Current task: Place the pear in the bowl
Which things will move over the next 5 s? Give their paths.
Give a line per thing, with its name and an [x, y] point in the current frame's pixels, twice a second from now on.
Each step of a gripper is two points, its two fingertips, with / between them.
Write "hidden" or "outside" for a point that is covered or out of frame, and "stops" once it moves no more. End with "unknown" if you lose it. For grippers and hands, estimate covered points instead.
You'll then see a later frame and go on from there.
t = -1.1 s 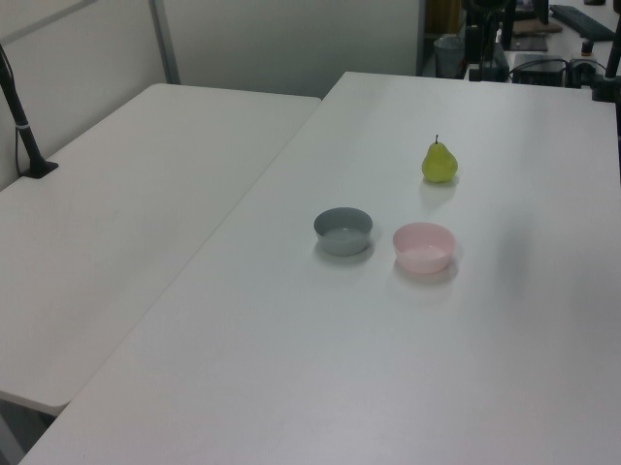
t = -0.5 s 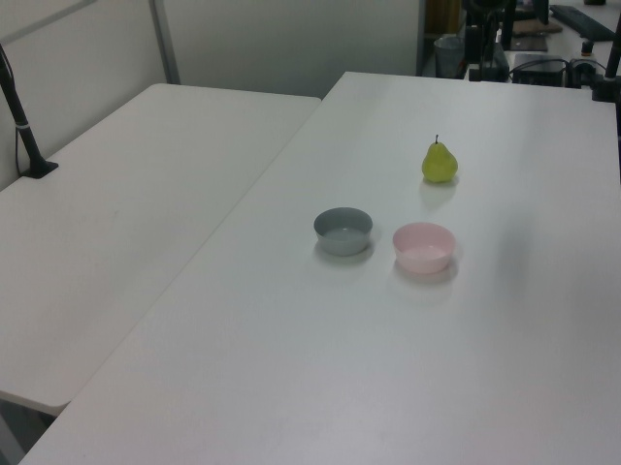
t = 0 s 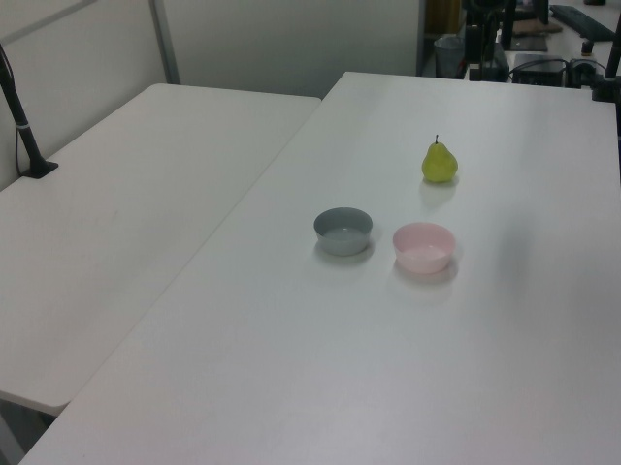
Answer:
green pear: [440, 164] [440, 164] [440, 164] [440, 164] [440, 164] [440, 164] [440, 164] [439, 163] [437, 152] [434, 123] [430, 107]
gripper: [488, 60]/[476, 80] [486, 57]/[476, 77] [482, 57]/[475, 76] [469, 99]/[463, 119] [457, 143]/[452, 164] [452, 148]/[447, 169] [445, 154]/[440, 176] [441, 157]/[437, 175] [439, 152]/[435, 169] [434, 108]/[429, 125] [433, 99]/[428, 116]

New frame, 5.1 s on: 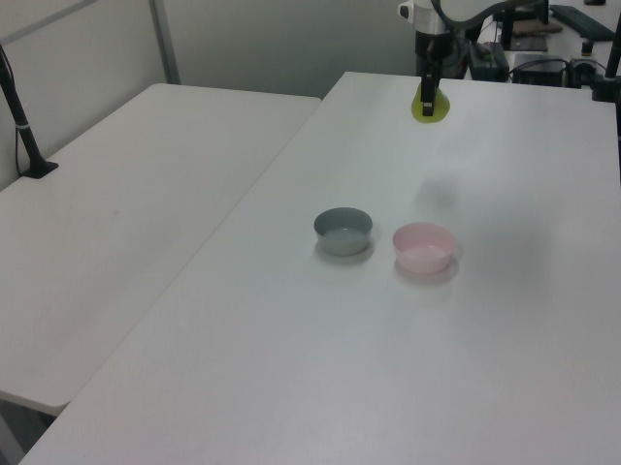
green pear: [430, 104] [430, 92] [420, 117] [437, 157] [436, 201] [428, 221] [426, 229] [427, 237] [415, 240] stops
gripper: [433, 98]/[428, 115] [431, 88]/[426, 104] [421, 111]/[417, 129] [438, 148]/[438, 170] [437, 197]/[438, 220] [429, 213]/[429, 236] [425, 220]/[425, 242] [421, 216]/[421, 242] [421, 213]/[420, 241] [429, 154]/[427, 181] [451, 86]/[444, 109]

